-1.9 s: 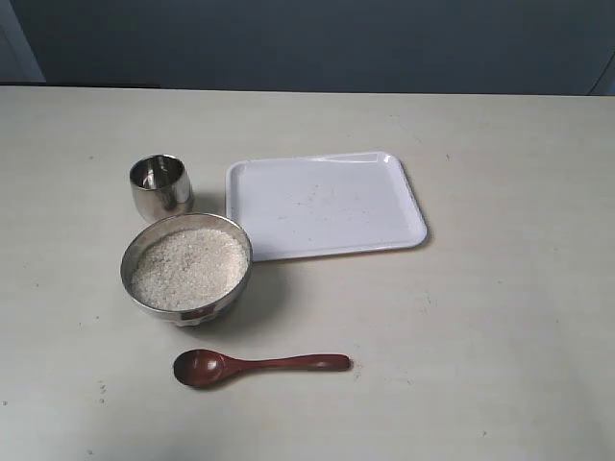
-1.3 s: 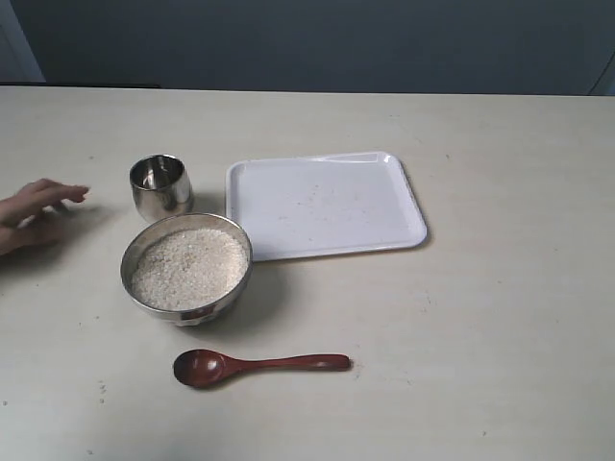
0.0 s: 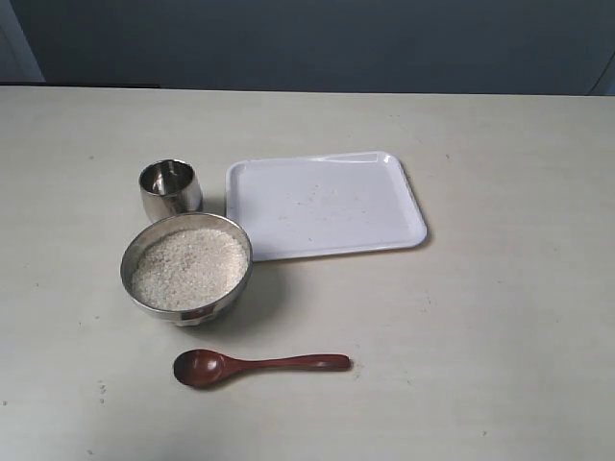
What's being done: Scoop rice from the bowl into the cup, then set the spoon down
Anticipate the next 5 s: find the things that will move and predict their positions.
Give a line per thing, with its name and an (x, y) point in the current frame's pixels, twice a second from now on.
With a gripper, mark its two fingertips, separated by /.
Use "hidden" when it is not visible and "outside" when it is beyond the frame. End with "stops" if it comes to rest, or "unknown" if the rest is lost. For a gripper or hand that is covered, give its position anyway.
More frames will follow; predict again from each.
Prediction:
red-brown wooden spoon: (258, 367) (258, 367) (258, 367) (258, 367) (258, 367) (259, 366) (260, 366) (266, 383) (267, 362) (258, 301) (252, 254)
robot's right gripper: outside outside (458, 268)/(458, 268) (331, 336)/(331, 336) (294, 375)/(308, 310) (307, 411)/(318, 347) (313, 397)/(316, 377) (334, 406)/(336, 384) (320, 387)/(314, 361) (342, 265)/(334, 245) (288, 200)/(281, 181)

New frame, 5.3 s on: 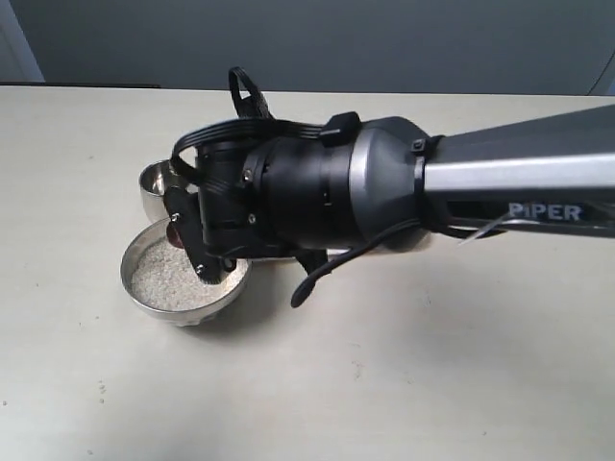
red-brown wooden spoon: (251, 232) (246, 247) (242, 258) (237, 260) (236, 260) (236, 247) (228, 215) (220, 182) (218, 166) (218, 161) (219, 157)
robot's right gripper: (301, 196)/(294, 178) (292, 212)/(285, 196) (291, 227)/(284, 211) (291, 249)/(285, 233) (275, 244)/(271, 226) (305, 255)/(304, 237) (294, 212)/(294, 195) (288, 193)/(288, 177) (267, 186)/(268, 171) (270, 175)/(271, 160) (270, 174)/(271, 159)

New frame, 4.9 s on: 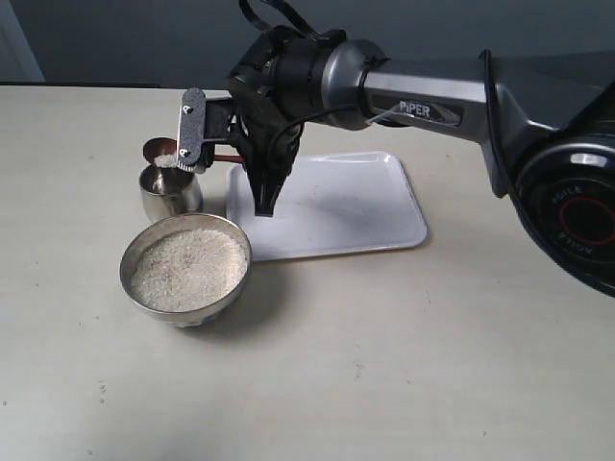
red-brown wooden spoon: (219, 158) (219, 156) (219, 156) (218, 156) (222, 156) (217, 156) (221, 172) (216, 167) (211, 158) (209, 148) (209, 146)
robot's right gripper: (270, 175)/(271, 160) (270, 172)/(271, 157) (271, 172)/(272, 157) (270, 173)/(271, 158) (274, 171)/(274, 156) (269, 168)/(269, 153) (276, 183)/(275, 168) (269, 176)/(269, 161) (268, 165)/(267, 149) (267, 157)/(266, 141) (266, 166)/(265, 150)

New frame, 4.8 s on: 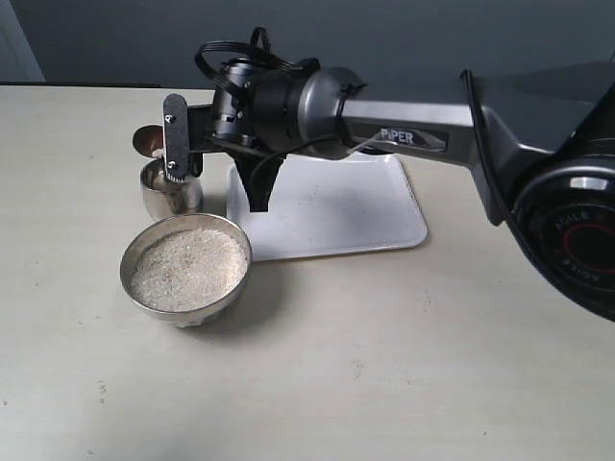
red-brown wooden spoon: (209, 143) (209, 150) (207, 147) (205, 153) (201, 155) (200, 153) (224, 123) (298, 113) (325, 169) (317, 182) (311, 195)
robot's right gripper: (264, 154)/(264, 139) (266, 163)/(265, 147) (262, 157)/(262, 141) (262, 161)/(261, 145) (256, 159)/(256, 143) (255, 155)/(254, 139) (267, 145)/(267, 129) (358, 139)/(364, 124) (378, 218)/(385, 204) (358, 219)/(365, 206) (360, 230)/(375, 204)

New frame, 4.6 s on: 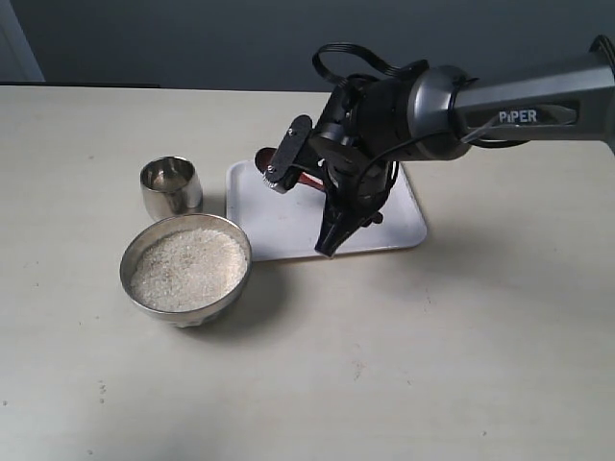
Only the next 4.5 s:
red-brown wooden spoon: (315, 182) (310, 199) (306, 215) stops
robot's right gripper: (357, 220)/(365, 207) (365, 221)/(376, 202) (430, 111)/(430, 111) (553, 6)/(553, 6) outside outside outside stops

